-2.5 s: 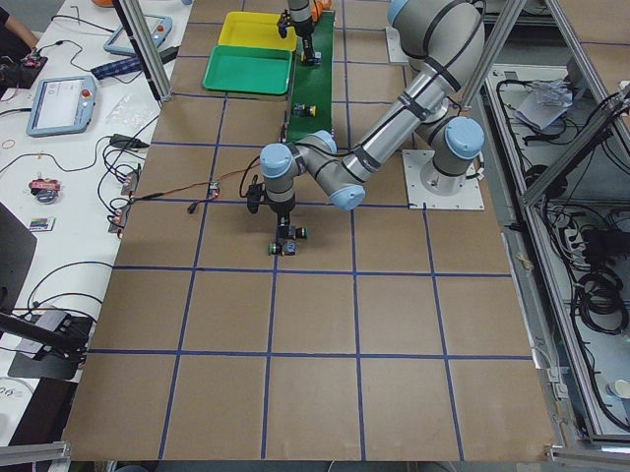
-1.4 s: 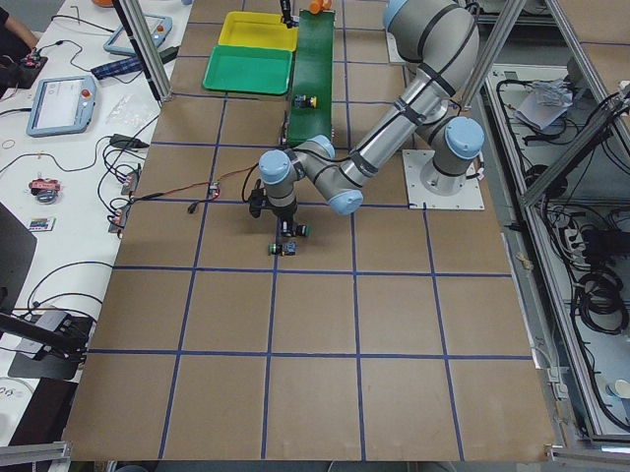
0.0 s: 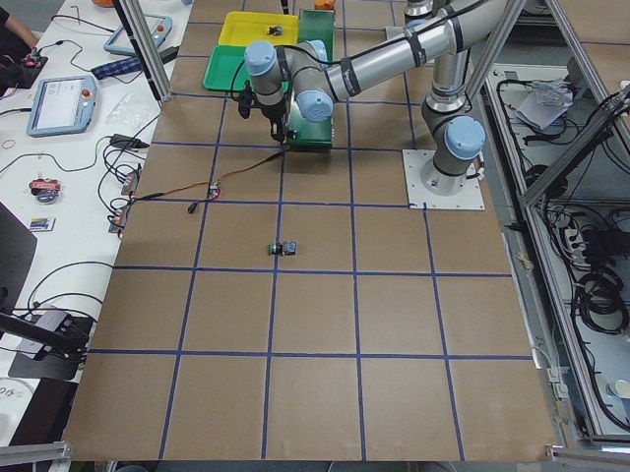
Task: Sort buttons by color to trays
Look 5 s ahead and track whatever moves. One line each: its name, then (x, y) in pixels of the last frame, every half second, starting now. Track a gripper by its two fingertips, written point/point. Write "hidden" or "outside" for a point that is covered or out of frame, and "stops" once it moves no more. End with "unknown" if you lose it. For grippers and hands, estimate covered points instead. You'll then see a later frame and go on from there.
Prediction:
yellow push button: hidden hidden hidden hidden hidden hidden (307, 68) (308, 65) (308, 62) (308, 59) (307, 55)
green push button: (285, 135) (292, 133) (299, 130) (300, 125) (300, 121) hidden hidden hidden (302, 105) (302, 102) (302, 98)
green push button: (282, 249) (282, 249) (282, 249) (282, 249) (282, 249) (282, 249) (282, 249) (282, 249) (282, 249) (283, 234) (284, 170)
robot's left gripper: (281, 142)/(282, 132) (292, 129)/(292, 120) (295, 135)/(295, 125) (296, 135)/(295, 116) (285, 148)/(283, 127) (279, 194)/(277, 170) (282, 238)/(281, 213) (284, 255)/(284, 231) (285, 257)/(285, 243) (285, 236)/(286, 225) (285, 174)/(286, 164)
robot's right gripper: (285, 17)/(283, 6) (307, 13)/(306, 3) (308, 17)/(307, 7) (309, 20)/(306, 10) (309, 22)/(307, 12) (308, 25)/(308, 16) (308, 26)/(308, 17) (307, 27)/(308, 18) stops

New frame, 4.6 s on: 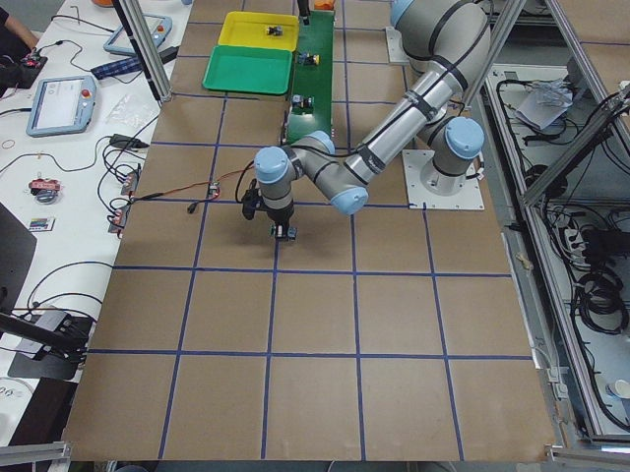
yellow push button: (308, 59) (307, 55) (308, 52) (308, 49) (309, 46) (309, 44) hidden hidden hidden hidden (287, 19)
green push button: (302, 101) (302, 98) hidden hidden hidden hidden hidden (305, 75) (305, 73) (306, 69) (306, 66)
green push button: (283, 232) (284, 161) (292, 143) (300, 131) (301, 128) (299, 128) (297, 127) (296, 126) stops
robot's left gripper: (285, 231)/(286, 219) (285, 167)/(286, 157) (296, 133)/(297, 123) (303, 134)/(304, 125) (303, 137)/(304, 127) (300, 136)/(300, 126) (300, 130)/(301, 111) (291, 107)/(293, 86) (300, 91)/(302, 73) (316, 89)/(317, 71) (318, 90)/(318, 72)
robot's right gripper: (307, 28)/(308, 19) (306, 32)/(307, 22) (305, 35)/(306, 25) (306, 37)/(307, 28) (305, 38)/(307, 30) (306, 40)/(308, 31) (307, 41)/(309, 31) (308, 41)/(310, 32) (309, 41)/(310, 34) (306, 32)/(306, 27) (277, 22)/(277, 18)

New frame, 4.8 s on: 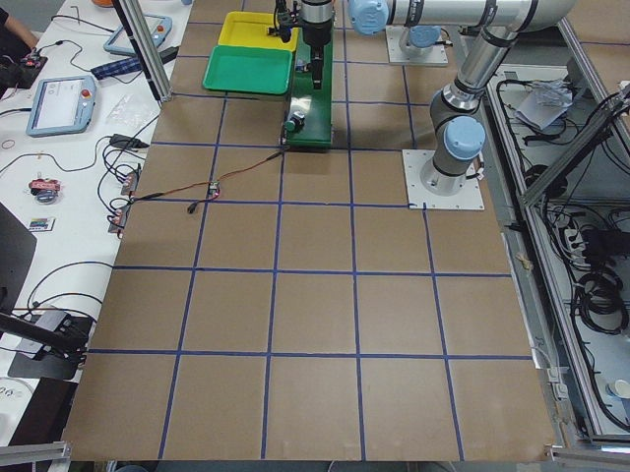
yellow push button: hidden (279, 25) (266, 35) stops
green push button: (306, 67) (306, 64) (306, 60) (307, 57) (307, 54) (307, 50) (307, 47) (307, 45) hidden hidden hidden
green push button: (294, 122) (295, 120) (295, 114) (296, 110) (296, 105) (297, 101) (297, 97) (297, 93) (298, 89) (298, 85) (298, 81)
robot's right gripper: (286, 22)/(287, 18) (266, 27)/(266, 23) (265, 28)/(266, 19) (281, 21)/(281, 10) (299, 29)/(300, 19) (303, 36)/(306, 28) (306, 39)/(309, 30) (307, 40)/(310, 31) (309, 44)/(312, 35) (309, 45)/(311, 39) (302, 36)/(303, 31)

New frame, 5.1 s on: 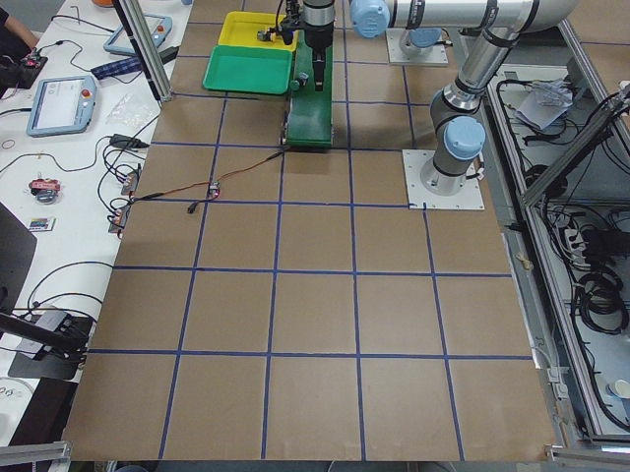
green push button: (298, 81) (299, 78) (299, 74) (300, 71) (300, 67) (300, 64) (301, 61) (301, 58) (301, 55) (302, 52) (302, 49)
robot's right gripper: (297, 33)/(299, 28) (269, 45)/(271, 41) (261, 62)/(263, 57) (265, 36)/(268, 27) (293, 22)/(292, 12) (304, 26)/(305, 18) (306, 29)/(308, 23) (308, 32)/(306, 26) (311, 28)/(303, 22) (313, 25)/(299, 20) (312, 26)/(295, 22)

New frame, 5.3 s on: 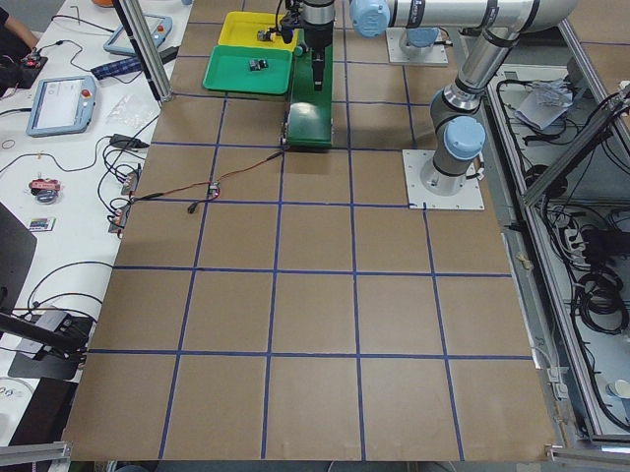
green push button: (302, 47) (302, 45) (302, 43) (303, 40) (301, 37) (284, 32) (267, 26) (261, 37) (260, 56) (260, 73) (260, 73)
robot's left gripper: (318, 91)/(319, 73) (318, 91)/(319, 73) (319, 92)/(319, 74) (319, 92)/(319, 74) (319, 91)/(319, 73) (319, 90)/(319, 72) (320, 89)/(321, 71) (321, 89)/(321, 71) (322, 89)/(323, 71) (322, 84)/(322, 65) (322, 81)/(323, 60)
robot's right gripper: (313, 29)/(296, 25) (315, 34)/(298, 29) (314, 37)/(298, 33) (313, 38)/(298, 34) (309, 39)/(301, 36) (301, 30)/(294, 27) (276, 24)/(270, 20) (259, 46)/(256, 41) (261, 64)/(261, 57) (256, 52)/(257, 42) (286, 20)/(283, 8)

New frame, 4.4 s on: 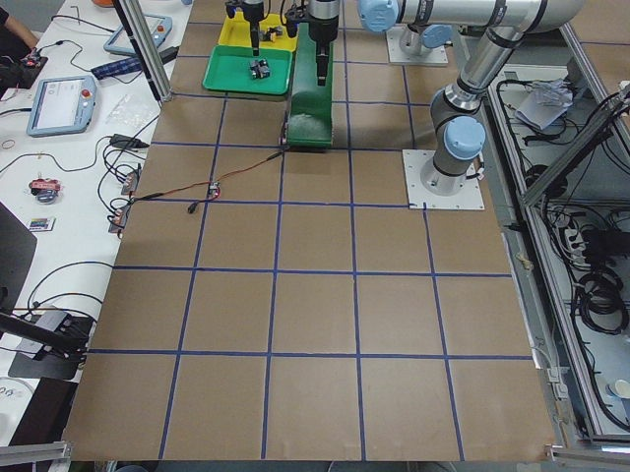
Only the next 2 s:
robot's right gripper: (257, 57)/(257, 47) (280, 23)/(277, 11) outside outside outside

